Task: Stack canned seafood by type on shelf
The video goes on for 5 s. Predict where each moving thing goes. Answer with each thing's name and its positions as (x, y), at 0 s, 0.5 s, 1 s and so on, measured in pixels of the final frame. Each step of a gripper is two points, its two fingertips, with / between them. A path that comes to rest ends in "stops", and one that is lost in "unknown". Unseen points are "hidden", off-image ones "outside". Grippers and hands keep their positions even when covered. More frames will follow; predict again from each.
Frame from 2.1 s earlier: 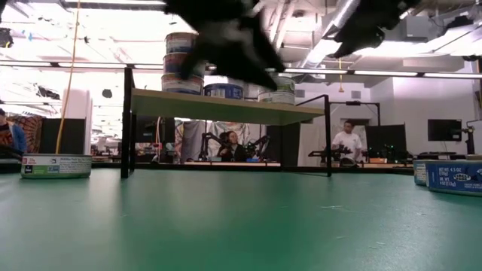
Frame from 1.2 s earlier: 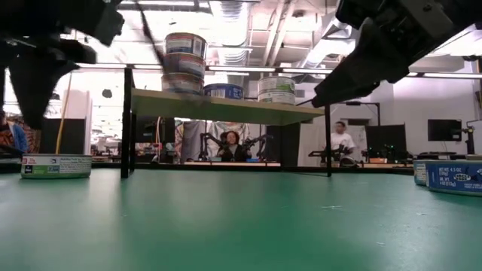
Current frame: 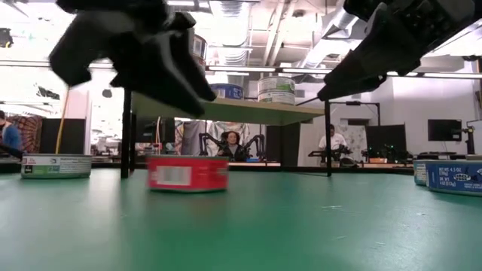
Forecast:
red can: (188, 174) (199, 173) (229, 173) (258, 174) (269, 174) (270, 137) (269, 101) (269, 68) (267, 47) (264, 44) (281, 70)
robot's left gripper: (215, 94)/(206, 107) (137, 159)/(125, 167) (213, 150)/(211, 156) (212, 158)/(212, 162) (238, 173)/(240, 180) (244, 152)/(245, 158) (251, 105)/(253, 114) (247, 75)/(252, 83) (243, 57)/(251, 65) (243, 46)/(252, 54) (241, 56)/(250, 62)
robot's right gripper: (327, 81)/(319, 95) (315, 110)/(309, 118) (310, 153)/(303, 153) (313, 165)/(309, 164) (301, 183)/(297, 180) (296, 143)/(291, 145) (301, 92)/(295, 102) (295, 64)/(290, 77) (284, 50)/(282, 60) (277, 43)/(276, 50) (275, 40)/(273, 48)

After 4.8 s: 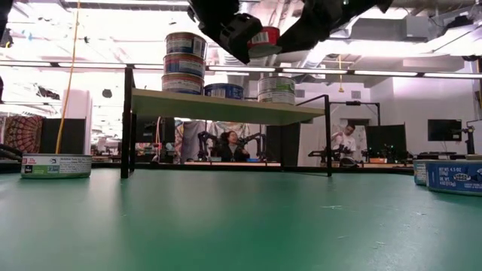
red can: (261, 43) (311, 111) (330, 148) (218, 135) (100, 124) (56, 124) (62, 125) (68, 126) (144, 136) (221, 146) (266, 151)
robot's left gripper: (240, 50)/(249, 57) (240, 59)/(250, 64) (262, 122)/(269, 130) (137, 90)/(107, 65) outside (48, 151)/outside outside (5, 125)/outside (151, 112)/(144, 98) (110, 98)/(94, 102) (173, 102)/(163, 106)
robot's right gripper: (275, 43)/(274, 51) (275, 60)/(272, 68) (331, 73)/(319, 91) (397, 36)/(365, 73) (377, 38)/(342, 80) (356, 12)/(325, 60) (365, 56)/(333, 99) (350, 40)/(321, 85) (341, 13)/(298, 54) (281, 59)/(249, 73) (280, 82)/(250, 89)

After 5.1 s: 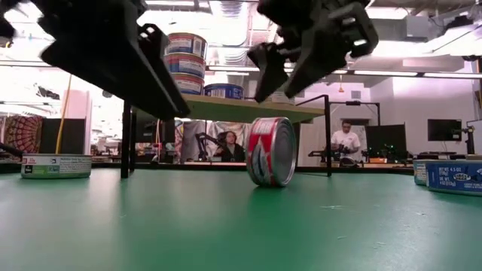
red can: (271, 152) (283, 154) (288, 154) (289, 152) (258, 93) (240, 59) (229, 55) (225, 61) (225, 69) stops
robot's left gripper: (189, 108)/(178, 110) (183, 88)/(173, 78) (181, 84)/(171, 77) (182, 84)/(173, 76) (186, 79)/(184, 71) (155, 32)/(132, 12) (134, 34)/(105, 13) (139, 38)/(119, 22) stops
robot's right gripper: (284, 94)/(255, 99) (292, 116)/(263, 112) (299, 151)/(268, 144) (295, 155)/(275, 149) (266, 101)/(251, 92) (243, 56)/(237, 47) (229, 55)/(227, 46) (225, 59)/(224, 54) (224, 73)/(223, 66) (225, 75)/(224, 68) (228, 76)/(226, 68)

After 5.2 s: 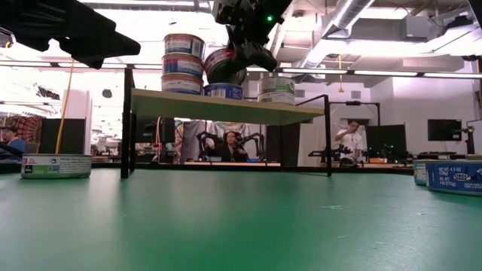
robot's left gripper: (139, 41)/(120, 24) (139, 42)/(119, 26) (139, 42)/(119, 26) (139, 42)/(119, 26) (138, 45)/(119, 30) (140, 48)/(123, 35) (140, 49)/(124, 35) (114, 93)/(91, 79) (40, 122)/(24, 121) (68, 116)/(64, 123) (65, 135)/(57, 149)
robot's right gripper: (227, 75)/(224, 66) (226, 73)/(224, 64) (224, 82)/(222, 73) (224, 85)/(220, 68) (227, 83)/(222, 65) (232, 81)/(226, 63) (237, 68)/(230, 51) (236, 46)/(230, 52) (250, 102)/(244, 106) (254, 106)/(252, 108) (256, 106)/(252, 108)

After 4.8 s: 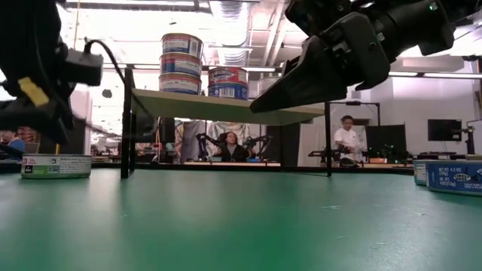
green and white tuna can: (56, 166) (84, 167) (119, 170) (139, 172) (139, 172) (192, 173) (222, 174) (216, 174) (221, 174) (217, 160) (240, 167)
robot's left gripper: (71, 126)/(65, 139) (90, 145)/(83, 159) (143, 140)/(136, 150) (194, 88)/(187, 85) (102, 145)/(88, 147) (152, 162)/(143, 165) (180, 154)/(171, 155) (188, 157)/(182, 158) (178, 183)/(172, 185) (199, 179)/(195, 181) (187, 187)/(182, 187)
robot's right gripper: (256, 106)/(252, 108) (256, 107)/(253, 108) (256, 107)/(252, 108) (268, 125)/(263, 123) (245, 121)/(246, 127) (242, 158)/(242, 161) (269, 182)/(264, 180) (245, 155)/(244, 159) (264, 166)/(260, 168) (244, 149)/(242, 154) (213, 94)/(217, 107)

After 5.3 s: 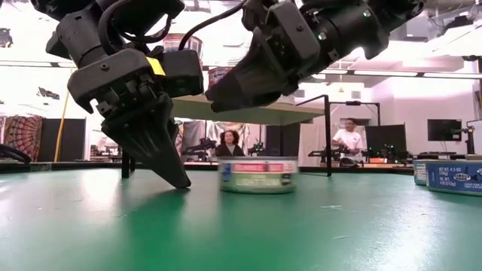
green and white tuna can: (258, 175) (267, 175) (267, 175) (254, 176) (241, 173) (234, 171) (240, 176) (241, 176) (254, 169) (291, 148) (277, 149)
robot's left gripper: (180, 191)/(175, 189) (178, 180)/(169, 177) (219, 149)/(218, 147) (209, 163)/(207, 164) (199, 172)/(195, 174) (199, 172)/(194, 173) (189, 180)/(183, 179) (193, 175)/(187, 175) (190, 169)/(183, 170) (200, 151)/(193, 148) (218, 138)/(214, 132)
robot's right gripper: (209, 94)/(214, 106) (277, 134)/(275, 132) (297, 176)/(291, 165) (298, 160)/(284, 155) (292, 181)/(281, 181) (260, 138)/(254, 147) (256, 118)/(251, 128) (268, 130)/(263, 136) (282, 162)/(277, 162) (304, 192)/(298, 187) (303, 179)/(297, 176)

